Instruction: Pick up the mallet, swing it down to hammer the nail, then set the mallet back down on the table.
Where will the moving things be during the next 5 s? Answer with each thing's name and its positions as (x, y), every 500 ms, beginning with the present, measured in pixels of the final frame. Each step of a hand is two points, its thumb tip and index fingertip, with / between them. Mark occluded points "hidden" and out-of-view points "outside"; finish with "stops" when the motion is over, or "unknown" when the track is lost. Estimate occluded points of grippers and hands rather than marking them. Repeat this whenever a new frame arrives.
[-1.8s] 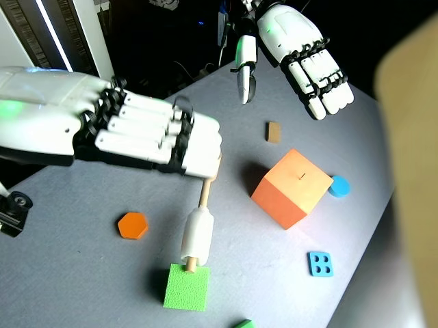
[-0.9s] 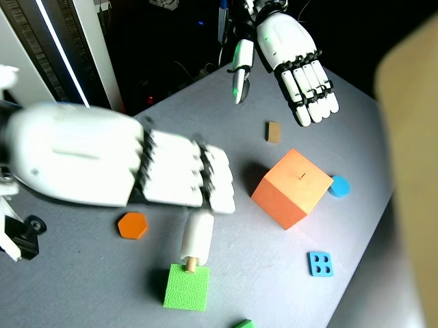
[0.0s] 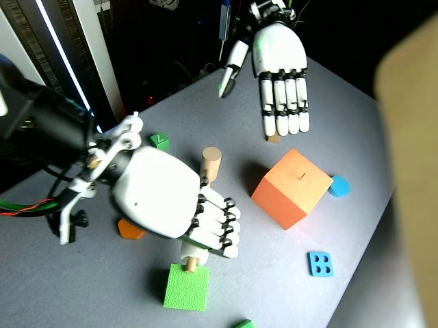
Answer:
wooden mallet with white grip: (201, 215) (201, 215) (201, 215) (201, 215) (201, 215) (201, 215) (200, 214) (194, 209) (184, 206) (160, 206) (172, 197)
left robot hand: (171, 191)/(234, 209) (181, 205)/(241, 218) (185, 214)/(243, 226) (186, 219)/(242, 232) (187, 220)/(242, 231) (190, 220)/(230, 227) (192, 219)/(217, 221) (189, 211)/(210, 215) (181, 204)/(198, 208) (162, 196)/(180, 204) (178, 182)/(199, 194)
right robot hand: (221, 96)/(270, 134) (220, 107)/(267, 145) (232, 113)/(279, 149) (234, 119)/(280, 154) (235, 123)/(282, 157) (235, 124)/(282, 159) stops

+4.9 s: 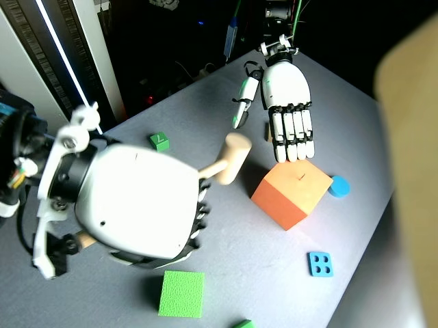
wooden mallet with white grip: (163, 202) (209, 180) (231, 180) (254, 178) (279, 173) (242, 206) (210, 208) (183, 206) (195, 191) (205, 188) (201, 195)
left robot hand: (168, 186)/(188, 197) (218, 167)/(242, 179) (234, 170)/(254, 182) (253, 169)/(271, 183) (275, 164)/(295, 178) (236, 195)/(253, 211) (210, 193)/(228, 207) (188, 192)/(206, 201) (194, 181)/(219, 188) (194, 175)/(232, 186) (199, 174)/(249, 195)
right robot hand: (235, 127)/(281, 161) (235, 127)/(281, 161) (235, 127)/(281, 161) (235, 127)/(281, 161) (235, 127)/(281, 161) (232, 126)/(281, 161) (231, 125)/(281, 161) (235, 125)/(287, 161) (241, 119)/(298, 155) (245, 108)/(306, 145) (243, 104)/(305, 143)

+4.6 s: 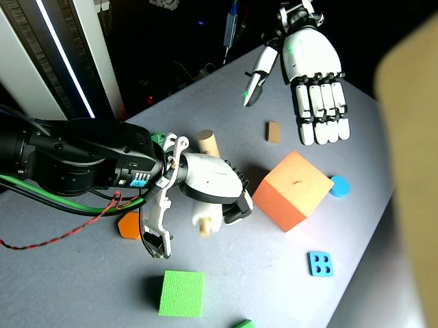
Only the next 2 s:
wooden mallet with white grip: (207, 188) (200, 197) (194, 206) stops
left robot hand: (194, 174)/(235, 186) (201, 174)/(252, 197) (207, 174)/(270, 208) (193, 166)/(226, 194) (179, 159)/(183, 180)
right robot hand: (246, 105)/(308, 143) (242, 104)/(304, 143) (238, 102)/(300, 143) (238, 103)/(285, 128) (239, 104)/(271, 112)

